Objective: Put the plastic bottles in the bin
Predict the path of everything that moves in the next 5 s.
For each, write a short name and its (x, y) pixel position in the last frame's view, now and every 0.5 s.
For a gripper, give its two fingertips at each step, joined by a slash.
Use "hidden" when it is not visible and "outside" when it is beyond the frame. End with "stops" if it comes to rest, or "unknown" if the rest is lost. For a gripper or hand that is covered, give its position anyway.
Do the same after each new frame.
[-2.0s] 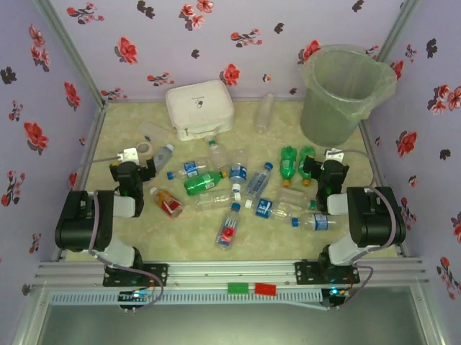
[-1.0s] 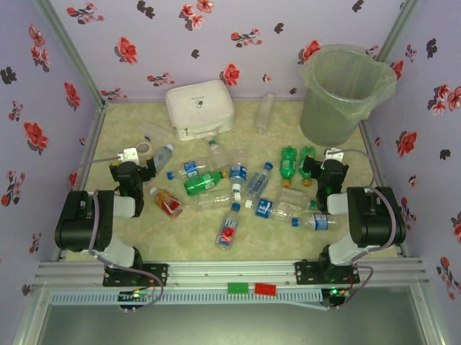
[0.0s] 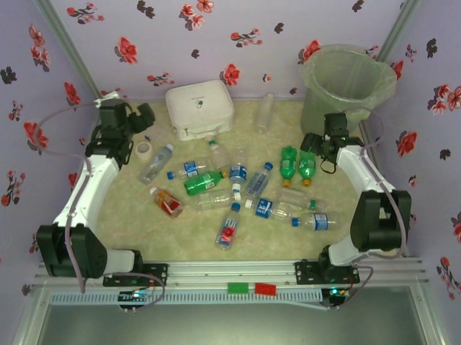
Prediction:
green bottle with yellow cap: (307, 165) (307, 165) (310, 164) (308, 147) (314, 96) (346, 57) (341, 70) hidden hidden hidden hidden
robot's left gripper: (120, 122)/(144, 109) (165, 136)/(188, 126) (149, 143)/(170, 129) (147, 135)/(166, 119) (168, 134)/(185, 121) (169, 141)/(186, 128) (168, 143)/(186, 131) (167, 142)/(185, 130) (153, 138)/(171, 125) (135, 148)/(153, 132) (129, 157)/(148, 142)
robot's right gripper: (308, 145)/(331, 154) (302, 160)/(320, 164) (301, 166)/(314, 169) (297, 152)/(311, 154) (305, 87)/(321, 90) (341, 53)/(355, 61) (336, 61)/(355, 70) (336, 53)/(360, 65) (276, 88)/(303, 94) (254, 121)/(277, 125) (255, 114)/(275, 123)

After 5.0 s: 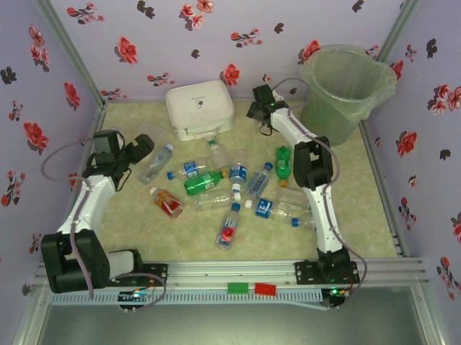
clear unlabeled bottle: (264, 114) (264, 114) (263, 107) (279, 76) (337, 50) (345, 50) hidden hidden hidden hidden hidden
robot's left gripper: (129, 157)/(148, 142) (128, 158)/(147, 143) (130, 154)/(148, 138) (147, 145)/(164, 130) (172, 131)/(191, 122) (173, 138)/(193, 129) (169, 140)/(189, 132) (142, 144)/(164, 133) (141, 174)/(163, 165) (141, 170)/(163, 167) (142, 165)/(163, 163)
robot's right gripper: (255, 114)/(275, 123) (255, 118)/(267, 124) (252, 116)/(263, 120) (265, 91)/(279, 94) (334, 60)/(348, 67) (334, 59)/(347, 66) (330, 61)/(349, 73) (314, 61)/(340, 73) (254, 131)/(278, 135) (242, 139)/(266, 143) (242, 140)/(265, 145)

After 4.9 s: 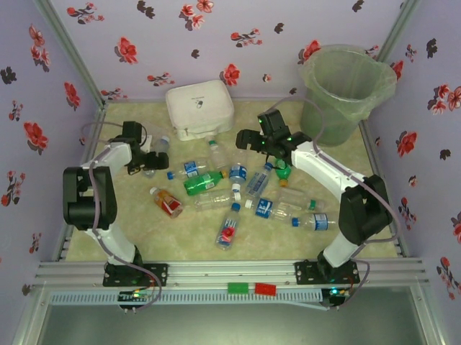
bluish bottle with white cap: (156, 157) (156, 157) (158, 155) (153, 126) (190, 117) (219, 115) (235, 115) (264, 106) (335, 58) hidden hidden
robot's left gripper: (142, 167)/(164, 165) (144, 168)/(162, 167) (152, 168)/(162, 169) (145, 146)/(156, 146) (195, 131)/(203, 130) (221, 139)/(228, 140) (223, 138)/(233, 140) (204, 125)/(220, 123) (187, 132)/(205, 123) (183, 140)/(202, 132) (176, 146)/(196, 138)
robot's right gripper: (242, 140)/(265, 145) (242, 143)/(266, 147) (245, 143)/(269, 147) (234, 131)/(257, 135) (218, 110)/(234, 114) (217, 110)/(230, 113) (219, 111)/(227, 112) (258, 97)/(266, 101) (336, 44)/(348, 51) (340, 46)/(352, 51) (327, 55)/(349, 63)

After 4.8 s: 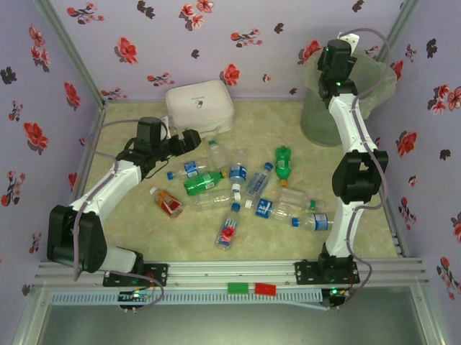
green bottle with yellow cap: (283, 165) (283, 165) (283, 165) (283, 165) (286, 165) (289, 164) (296, 147) (316, 106) (335, 65) hidden hidden
blue-label bottle with white cap: (269, 209) (269, 209) (269, 209) (269, 209) (269, 209) (269, 211) (268, 214) (267, 216) (267, 217) (266, 220) (265, 222)
robot's left gripper: (179, 146)/(198, 138) (174, 146)/(195, 138) (175, 139)/(196, 131) (182, 141)/(202, 134) (188, 140)/(207, 131) (192, 141)/(213, 133) (192, 127)/(214, 120) (185, 127)/(209, 120) (174, 150)/(197, 143) (165, 158)/(188, 150) (162, 158)/(186, 150)
robot's right gripper: (332, 52)/(347, 58) (328, 51)/(353, 59) (293, 75)/(322, 79) (273, 146)/(299, 148) (274, 159)/(298, 160) (279, 165)/(293, 167) (285, 152)/(296, 153) (296, 93)/(307, 96) (333, 53)/(343, 59) (343, 59)/(356, 72) (336, 57)/(358, 72)

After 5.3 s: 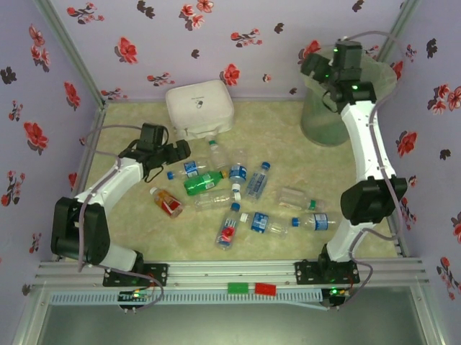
clear bottle with green neck band: (218, 155) (218, 155) (218, 155) (220, 154) (222, 154) (223, 150) (259, 99) (325, 60) (346, 62) (336, 86) hidden
robot's left gripper: (162, 158)/(184, 149) (141, 163)/(160, 147) (127, 160)/(142, 140) (135, 164)/(146, 144) (140, 162)/(151, 143) (148, 153)/(160, 134) (174, 132)/(190, 119) (178, 126)/(200, 120) (176, 131)/(199, 127) (174, 135)/(198, 133) (175, 143)/(198, 146)
robot's right gripper: (310, 63)/(335, 74) (229, 117)/(252, 116) (209, 147)/(228, 145) (213, 156)/(231, 153) (218, 162)/(234, 158) (218, 158)/(230, 154) (241, 113)/(255, 114) (323, 62)/(337, 68) (337, 66)/(349, 75) (333, 61)/(355, 77) (313, 70)/(337, 83)

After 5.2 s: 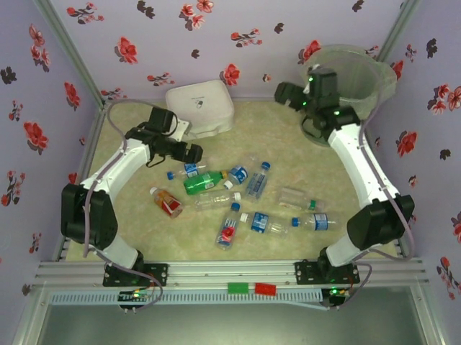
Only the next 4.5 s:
blue-label bottle with blue cap: (189, 169) (189, 169) (188, 167) (185, 165) (192, 150) (207, 125) (241, 122) (246, 117) (251, 112) (256, 109)
robot's left gripper: (176, 149)/(198, 155) (174, 162)/(195, 169) (174, 167)/(195, 172) (173, 168)/(192, 172) (177, 169)/(187, 170) (206, 132)/(215, 132) (241, 129)/(248, 130) (249, 134)/(256, 136) (247, 136)/(258, 139) (226, 140)/(242, 146)
robot's right gripper: (283, 90)/(308, 100) (250, 144)/(274, 151) (249, 140)/(272, 148) (247, 137)/(270, 144) (242, 138)/(264, 145) (242, 121)/(260, 128) (243, 118)/(256, 122) (247, 114)/(258, 118) (248, 116)/(256, 120) (258, 90)/(267, 95)

